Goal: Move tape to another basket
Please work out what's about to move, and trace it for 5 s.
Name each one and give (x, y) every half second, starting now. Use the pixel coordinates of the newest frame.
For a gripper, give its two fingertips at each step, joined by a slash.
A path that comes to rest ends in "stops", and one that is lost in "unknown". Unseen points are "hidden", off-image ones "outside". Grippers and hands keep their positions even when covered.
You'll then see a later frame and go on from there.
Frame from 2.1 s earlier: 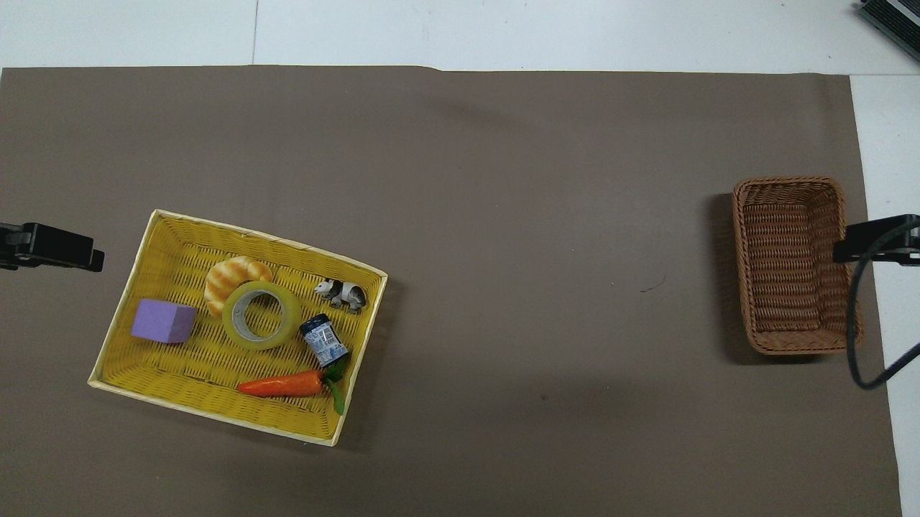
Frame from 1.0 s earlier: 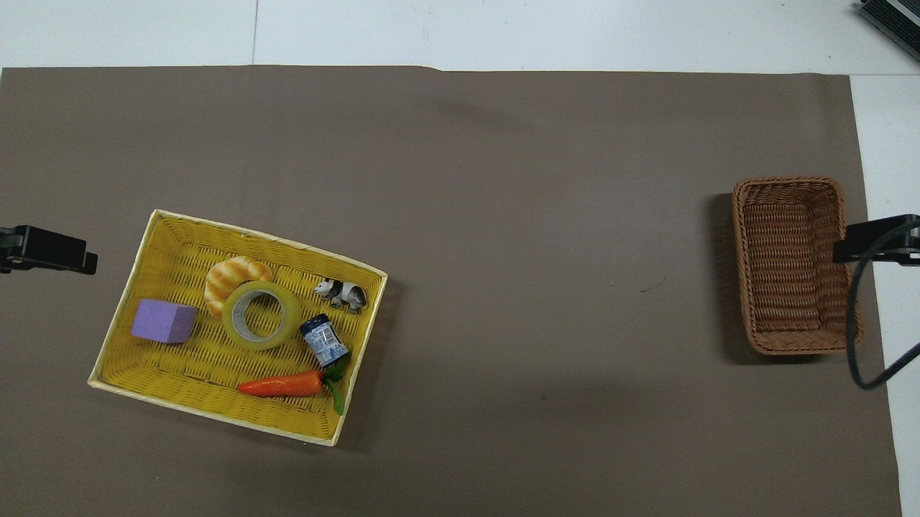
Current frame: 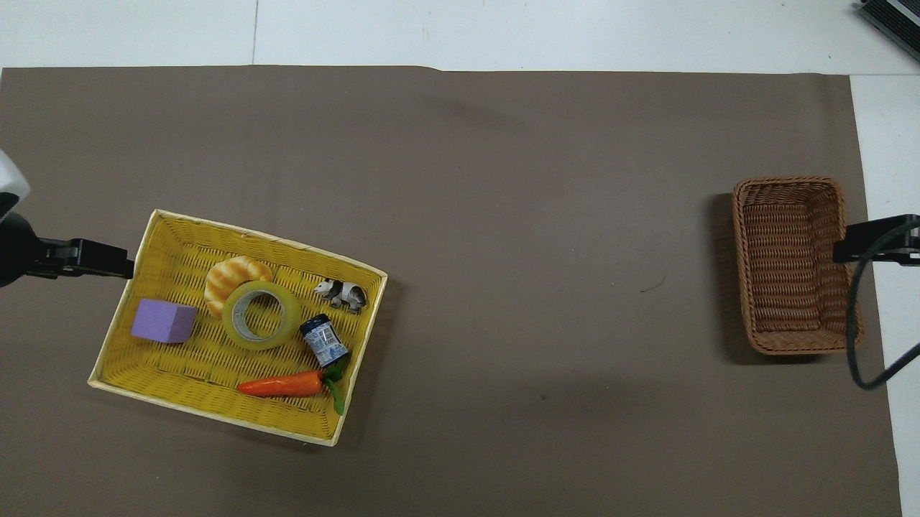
yellow tape roll: (262, 314) (262, 314) (262, 314) (263, 314) (262, 313) (252, 307) (227, 292) (316, 311) (454, 309) (504, 327) (506, 329)
robot's left gripper: (126, 268)/(54, 269) (171, 293)/(109, 294) (215, 304)/(162, 307) (249, 305)/(202, 313) (249, 320)/(237, 322) (232, 311)/(219, 313) (204, 297)/(190, 300) (290, 314)/(276, 316) (436, 310)/(423, 312) (483, 325)/(470, 325) (484, 326)/(471, 326)

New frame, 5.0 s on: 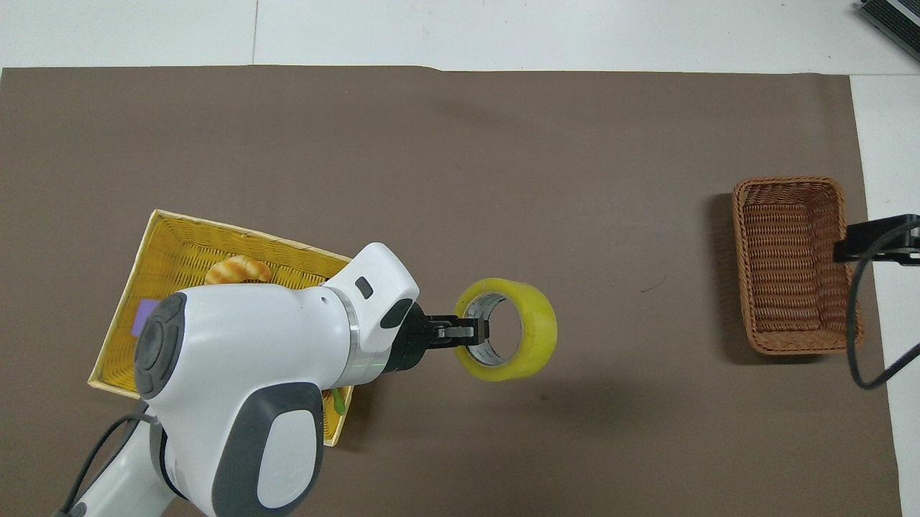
yellow tape roll: (506, 329) (506, 330) (511, 336) (515, 339) (525, 347) (551, 345) (564, 335) (567, 331) (623, 329) (740, 299) (803, 259)
robot's left gripper: (484, 326)/(471, 326) (485, 327)/(472, 327) (489, 331)/(476, 331) (492, 335)/(478, 334) (501, 345)/(487, 344) (530, 340)/(515, 339) (546, 321)/(526, 322) (554, 307)/(493, 319) (543, 295)/(486, 324) (497, 276)/(443, 308) (358, 253)/(299, 277)
robot's right gripper: outside/(842, 252) outside/(842, 252) (898, 252)/(815, 240) (747, 257)/(678, 254) (634, 287)/(574, 284) (609, 313)/(551, 312) (595, 339)/(564, 340) (589, 332)/(584, 332) (642, 326)/(642, 326) (756, 309)/(756, 309) (812, 238)/(812, 238)

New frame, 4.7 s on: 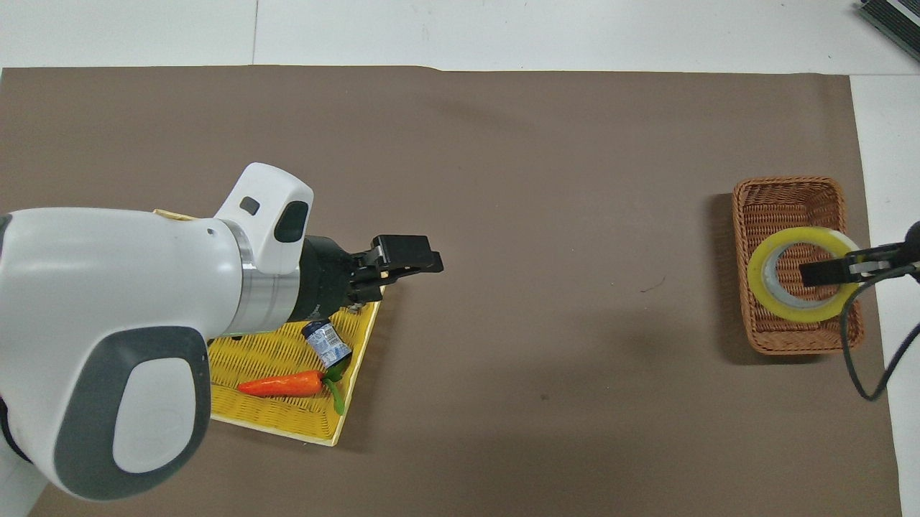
yellow tape roll: (805, 274) (801, 245) (806, 253) (806, 256) (796, 259) (798, 278) (799, 290) stops
robot's left gripper: (433, 260)/(378, 288) (296, 248)/(232, 265) (130, 233)/(61, 238) (87, 224)/(8, 220) (95, 221)/(18, 217) stops
robot's right gripper: (822, 267)/(822, 267) (816, 238)/(816, 238) (824, 248)/(824, 248) (833, 248)/(808, 255) (859, 233)/(812, 247) (889, 190)/(833, 207) (863, 211)/(792, 216) (900, 241)/(821, 234) outside/(846, 266) outside/(839, 268) outside/(845, 276)

